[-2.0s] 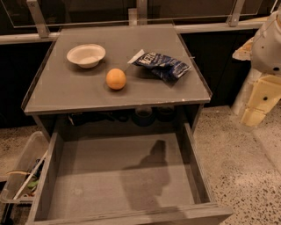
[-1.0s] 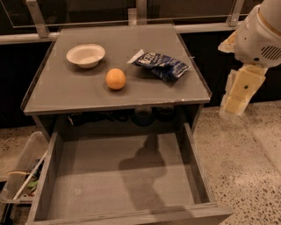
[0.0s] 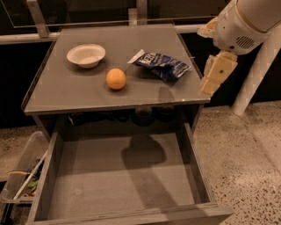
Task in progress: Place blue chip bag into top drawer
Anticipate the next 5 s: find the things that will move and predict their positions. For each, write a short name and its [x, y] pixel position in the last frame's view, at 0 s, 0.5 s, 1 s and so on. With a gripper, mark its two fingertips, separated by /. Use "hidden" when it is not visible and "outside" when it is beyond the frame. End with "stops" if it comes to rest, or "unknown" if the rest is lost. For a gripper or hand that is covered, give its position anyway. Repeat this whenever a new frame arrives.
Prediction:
white robot gripper with yellow fingers: [202, 97]/[198, 33] [191, 90]/[187, 28] [185, 84]/[186, 26] [181, 80]/[186, 27] [174, 77]/[180, 30] [166, 80]/[173, 37] [162, 83]/[169, 44] [161, 77]/[166, 51] [160, 71]/[162, 57] [161, 67]/[163, 55] [161, 64]/[164, 53]

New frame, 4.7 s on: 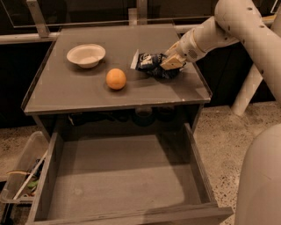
blue chip bag: [158, 65] [158, 64] [158, 62] [164, 59] [172, 60] [177, 77] [182, 94] [183, 109] [169, 126] [158, 142] [156, 144]
white robot gripper with yellow fingers: [161, 65]/[164, 55] [161, 63]/[164, 53] [161, 61]/[164, 51] [168, 58]/[171, 47] [177, 60]/[180, 48] [183, 77]/[185, 64] [189, 94]/[190, 81] [190, 110]/[191, 95] [178, 130]/[180, 115] [168, 147]/[170, 132] [166, 150]/[169, 135]

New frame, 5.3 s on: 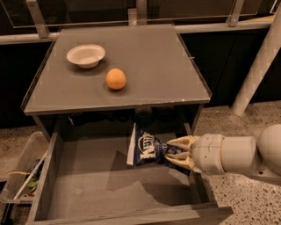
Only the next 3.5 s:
blue chip bag: [155, 150] [154, 158] [150, 158] [146, 157] [144, 157] [145, 158] [146, 160] [147, 160]
white robot gripper with yellow fingers: [165, 157]/[166, 143] [162, 163]/[165, 151] [157, 163]/[160, 151] [152, 162]/[154, 151] [150, 161]/[152, 150] [149, 164]/[153, 149] [147, 172]/[153, 146] [149, 184]/[159, 135]

